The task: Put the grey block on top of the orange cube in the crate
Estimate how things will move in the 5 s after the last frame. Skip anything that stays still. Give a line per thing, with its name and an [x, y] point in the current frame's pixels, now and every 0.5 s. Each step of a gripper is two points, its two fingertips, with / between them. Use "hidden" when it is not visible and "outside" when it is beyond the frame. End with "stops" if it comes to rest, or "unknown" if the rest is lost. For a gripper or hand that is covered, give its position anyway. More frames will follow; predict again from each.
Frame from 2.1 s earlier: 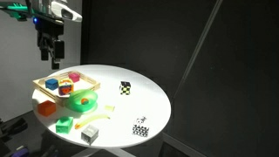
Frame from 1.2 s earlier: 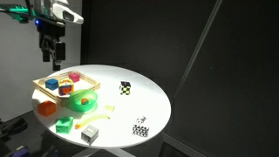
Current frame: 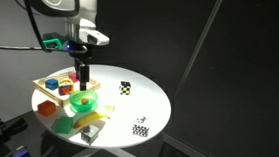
gripper: [82, 90]/[79, 80] [96, 94]/[93, 84] [99, 98]/[95, 89] [99, 101]/[96, 92] [100, 101]/[96, 92] [98, 104]/[94, 94] [98, 110]/[92, 100] [94, 117]/[86, 106] [91, 123]/[82, 112] [91, 130]/[82, 118] [93, 135]/[85, 122]

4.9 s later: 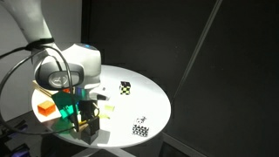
grey block: [90, 134] [90, 134] [90, 134] [90, 134] [90, 134] [90, 135] [91, 134] [93, 127] [94, 115] [91, 104] [86, 97]
gripper: [92, 134]/[84, 121] [95, 134]/[87, 122] [96, 133]/[86, 122] [96, 135]/[85, 125] [97, 137]/[85, 127] [95, 137]/[88, 130] [97, 137]/[91, 131] [98, 129]/[91, 122] [99, 116]/[92, 110] [96, 105]/[89, 100] [91, 99]/[83, 95]

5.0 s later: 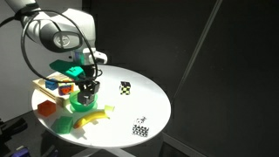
grey block: [86, 97] [83, 92] [82, 89] [82, 88] [82, 87] [82, 84] [80, 79] [74, 76] [68, 74] [64, 72] [64, 74]
gripper: [91, 99]/[83, 95] [87, 93]/[80, 89] [87, 89]/[79, 85] [87, 89]/[80, 85] [87, 89]/[80, 85] [87, 85]/[80, 82] [85, 80]/[77, 78] [79, 75]/[70, 75] [73, 73]/[64, 72] [69, 72]/[59, 71] [68, 74]/[58, 73]

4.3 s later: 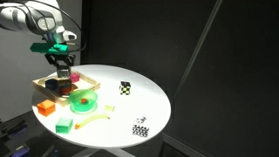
grey block: [64, 72] [64, 73] [64, 74] [64, 76] [63, 78] [62, 80] stops
gripper: [70, 72]/[60, 71] [68, 74]/[58, 73] [69, 74]/[60, 73] [70, 75]/[61, 74] [69, 77]/[60, 76] [69, 78]/[59, 77] [71, 77]/[56, 76] [72, 77]/[58, 75] [73, 75]/[61, 71] [74, 72]/[64, 68] [72, 72]/[61, 67]

